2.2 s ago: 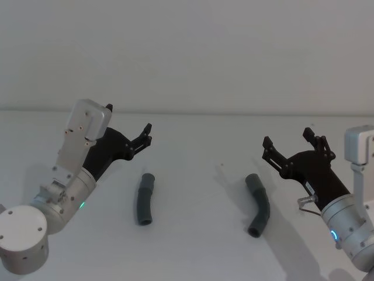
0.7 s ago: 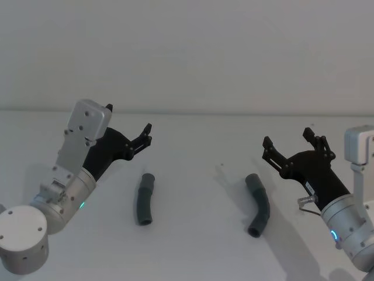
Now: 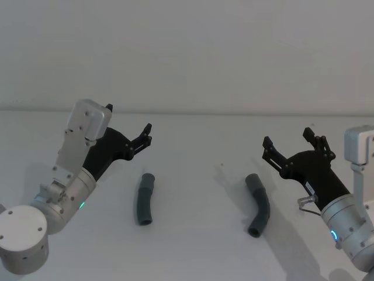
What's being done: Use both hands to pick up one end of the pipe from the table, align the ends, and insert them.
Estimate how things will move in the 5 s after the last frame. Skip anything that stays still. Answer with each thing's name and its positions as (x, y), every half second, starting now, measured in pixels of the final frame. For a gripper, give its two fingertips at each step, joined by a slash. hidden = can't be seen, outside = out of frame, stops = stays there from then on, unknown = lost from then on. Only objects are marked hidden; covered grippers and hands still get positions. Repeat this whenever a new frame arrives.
gray hose with white connector: (145, 197) (145, 197) (145, 197) (145, 197) (145, 197) (145, 197) (146, 197) (149, 196) (152, 196) (155, 199) (155, 200)
robot's left gripper: (112, 107)/(149, 127) (114, 107)/(150, 127) (126, 121)/(161, 141) (129, 145)/(165, 163) (130, 162)/(167, 177) (130, 174)/(166, 188) (138, 182)/(173, 195) (140, 186)/(175, 199) (143, 188)/(173, 199) (150, 191)/(165, 196) (151, 192)/(163, 196)

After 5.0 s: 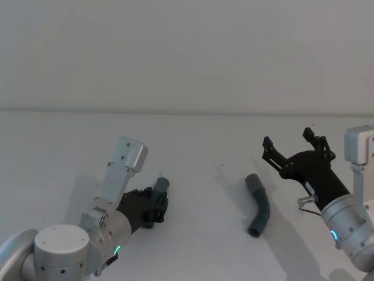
robot's right gripper: (267, 138)/(306, 128) (267, 138)/(307, 129) (273, 152)/(311, 141) (268, 171)/(304, 158) (253, 184)/(287, 168) (247, 192)/(279, 176) (244, 200)/(275, 184) (241, 203)/(272, 188) (239, 206)/(270, 192) (240, 206)/(266, 194) (248, 203)/(258, 198)

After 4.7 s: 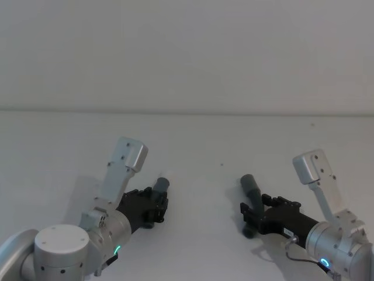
gray hose with white connector: (155, 200) (155, 200) (155, 200) (155, 200) (155, 198) (150, 192) (146, 185) (145, 180) (155, 181) (165, 185) (171, 194)
gray hose with wide socket: (255, 205) (254, 208) (254, 208) (254, 208) (255, 205) (259, 201) (264, 196) (268, 195) (266, 205) (265, 213) (267, 219)
robot's left gripper: (151, 192)/(163, 196) (151, 192)/(163, 196) (151, 192)/(163, 196) (151, 192)/(163, 196) (151, 192)/(163, 196) (151, 190)/(163, 194) (146, 179)/(158, 185) (141, 168)/(151, 177) (154, 168)/(163, 179) (166, 176)/(174, 189) (171, 190)/(177, 203)
robot's right gripper: (243, 205)/(263, 196) (251, 202)/(256, 200) (251, 202)/(256, 200) (251, 202)/(256, 200) (251, 197)/(255, 194) (255, 186)/(259, 183) (262, 188)/(266, 183) (266, 194)/(269, 188) (263, 204)/(266, 198) (262, 214)/(265, 207) (268, 219)/(271, 212)

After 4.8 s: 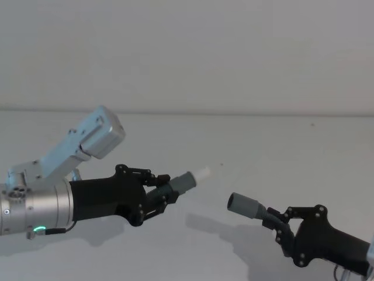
gray hose with white connector: (169, 190) (173, 200) (177, 210) (180, 215) (175, 218) (174, 217) (175, 216) (177, 216) (178, 217) stops
gray hose with wide socket: (266, 217) (268, 221) (270, 226) (266, 225) (264, 220) (264, 218) (264, 218) (263, 218) (262, 219) (260, 221) (258, 222)
robot's left gripper: (169, 183)/(176, 196) (173, 199)/(178, 213) (177, 203)/(181, 218) (180, 208)/(184, 223) (175, 212)/(179, 226) (172, 210)/(176, 224) (175, 210)/(179, 224) (177, 211)/(181, 225) (177, 211)/(181, 225) (179, 214)/(183, 228) (179, 214)/(182, 228)
robot's right gripper: (264, 218)/(267, 212) (272, 219)/(275, 212) (271, 226)/(273, 219) (264, 227)/(267, 220) (263, 223)/(265, 215) (264, 220)/(266, 213) (264, 219)/(266, 212) (263, 219)/(265, 212) (262, 222)/(264, 215) (259, 222)/(261, 215) (257, 224)/(259, 217)

